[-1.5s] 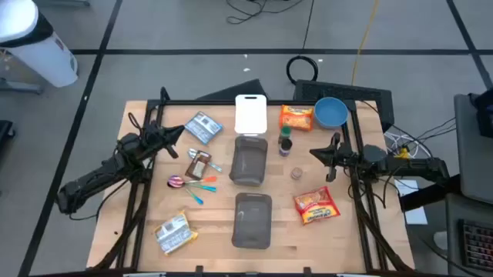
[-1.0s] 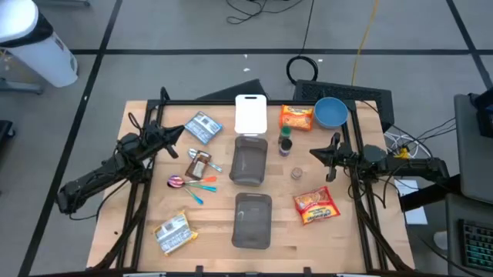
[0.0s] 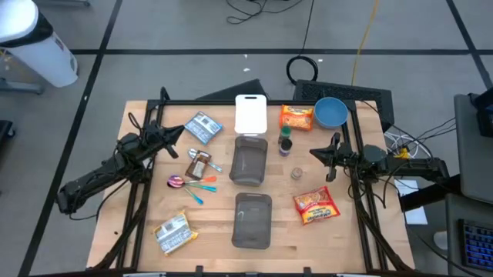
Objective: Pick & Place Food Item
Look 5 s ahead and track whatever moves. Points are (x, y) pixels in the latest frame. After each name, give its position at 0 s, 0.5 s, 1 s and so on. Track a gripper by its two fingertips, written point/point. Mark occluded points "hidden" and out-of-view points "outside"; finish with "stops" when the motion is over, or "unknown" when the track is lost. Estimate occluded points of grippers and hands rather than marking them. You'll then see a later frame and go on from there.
robot's left gripper: (185, 126)/(186, 127) (185, 126)/(186, 127) (185, 126)/(186, 127) (185, 125)/(185, 126) (166, 113)/(166, 114) (161, 109)/(156, 114) (165, 100)/(164, 107) (186, 103)/(194, 104) (178, 95)/(188, 94) (182, 106)/(191, 106) (186, 112)/(194, 113)
robot's right gripper: (307, 154)/(307, 154) (307, 154)/(307, 154) (312, 145)/(312, 145) (299, 130)/(299, 130) (280, 121)/(280, 121) (280, 121)/(280, 121) (283, 111)/(284, 108) (268, 118)/(272, 107) (267, 126)/(271, 114) (268, 118)/(270, 109) (267, 120)/(269, 113)

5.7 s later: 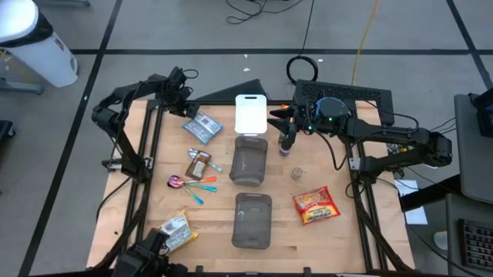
robot's left gripper: (186, 119)/(194, 120) (185, 122)/(194, 124) (189, 123)/(193, 125) (192, 124)/(192, 124) (187, 120)/(194, 121) (194, 126)/(201, 125) (195, 126)/(200, 125) (194, 122)/(199, 121) (189, 125)/(194, 125) (192, 127)/(197, 127) (193, 128)/(198, 128)

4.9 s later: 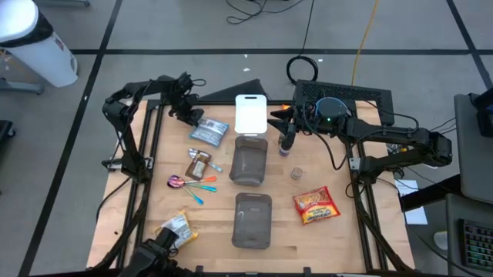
light blue food packet: (209, 132) (205, 129) (202, 127) (195, 109) (201, 101) (213, 107) (236, 123) (236, 136) (234, 142) (236, 145) (238, 145)
robot's left gripper: (193, 128)/(198, 128) (196, 128)/(196, 129) (190, 125)/(190, 125) (191, 102)/(191, 102) (197, 90)/(197, 90) (207, 99)/(207, 99) (226, 117)/(226, 117) (228, 130)/(228, 130) (229, 135)/(229, 135) (232, 138)/(232, 138) (233, 139)/(233, 139)
robot's right gripper: (267, 120)/(270, 114) (267, 120)/(270, 114) (267, 121)/(270, 115) (268, 119)/(271, 112) (268, 118)/(271, 111) (269, 116)/(270, 109) (260, 127)/(257, 121) (251, 126)/(248, 119) (250, 131)/(246, 124) (246, 131)/(242, 124) (244, 136)/(240, 130)

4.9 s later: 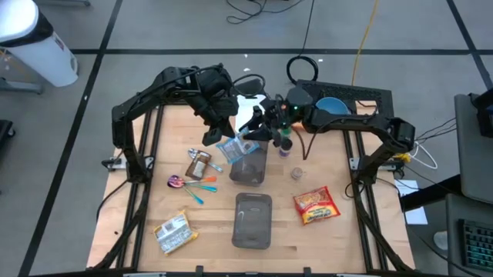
light blue food packet: (238, 145) (238, 145) (241, 144) (243, 142) (244, 139) (245, 135) (246, 128) (246, 125) (247, 124) (247, 124) (235, 109)
robot's left gripper: (233, 139)/(233, 139) (233, 139)/(233, 139) (233, 139)/(233, 139) (238, 128)/(238, 129) (239, 123)/(239, 128) (237, 112)/(239, 124) (237, 111)/(240, 123) (237, 110)/(239, 118) (238, 114)/(238, 116) (238, 114)/(238, 114) (231, 102)/(231, 102)
robot's right gripper: (244, 136)/(240, 130) (243, 136)/(240, 131) (242, 134)/(242, 133) (242, 135)/(242, 135) (244, 126)/(244, 126) (245, 121)/(245, 121) (244, 115)/(244, 115) (244, 113)/(244, 113) (245, 113)/(245, 113) (246, 114)/(245, 112) (259, 97)/(253, 93)

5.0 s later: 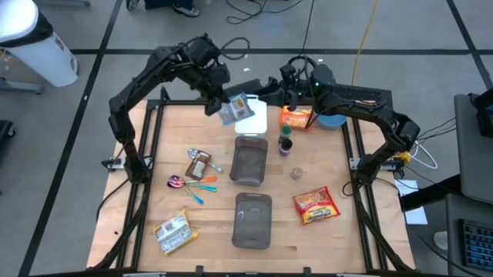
light blue food packet: (235, 109) (240, 100) (243, 85) (240, 87) (241, 87) (248, 92) (253, 97) (252, 98) (247, 94) (247, 107) (248, 114)
robot's left gripper: (231, 102)/(231, 102) (234, 92)/(234, 92) (238, 77)/(238, 77) (238, 85)/(238, 85) (236, 80)/(236, 80) (249, 86)/(249, 86) (250, 94)/(250, 94) (247, 94)/(247, 94) (240, 89)/(240, 89) (239, 102)/(239, 102) (241, 108)/(241, 108)
robot's right gripper: (259, 97)/(253, 93) (258, 99)/(253, 95) (261, 103)/(257, 99) (259, 106)/(256, 102) (257, 104)/(255, 100) (253, 98)/(256, 95) (270, 93)/(275, 88) (270, 100)/(275, 96) (269, 102)/(274, 97) (264, 100)/(265, 94) (253, 107)/(252, 101)

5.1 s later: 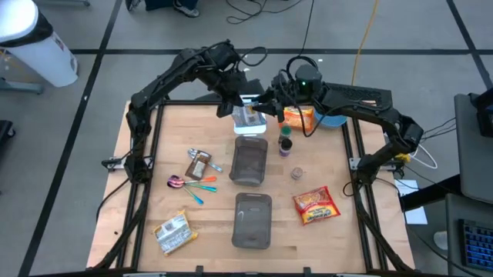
light blue food packet: (248, 114) (250, 117) (252, 122) (251, 124) (251, 124) (251, 124) (250, 122) (247, 112) (244, 101) (244, 97) (244, 95)
robot's left gripper: (241, 108)/(241, 108) (244, 112)/(244, 112) (245, 117)/(245, 117) (244, 118)/(244, 118) (244, 119)/(244, 119) (244, 118)/(244, 118) (243, 115)/(243, 116) (240, 99)/(241, 105) (226, 70)/(227, 80) (221, 89)/(222, 96) (211, 85)/(213, 91)
robot's right gripper: (251, 109)/(251, 102) (250, 106)/(250, 99) (247, 111)/(245, 104) (247, 121)/(245, 113) (245, 120)/(245, 113) (245, 116)/(245, 114) (246, 114)/(246, 114) (247, 108)/(247, 108) (244, 88)/(244, 88) (243, 88)/(243, 88) (243, 84)/(243, 84)

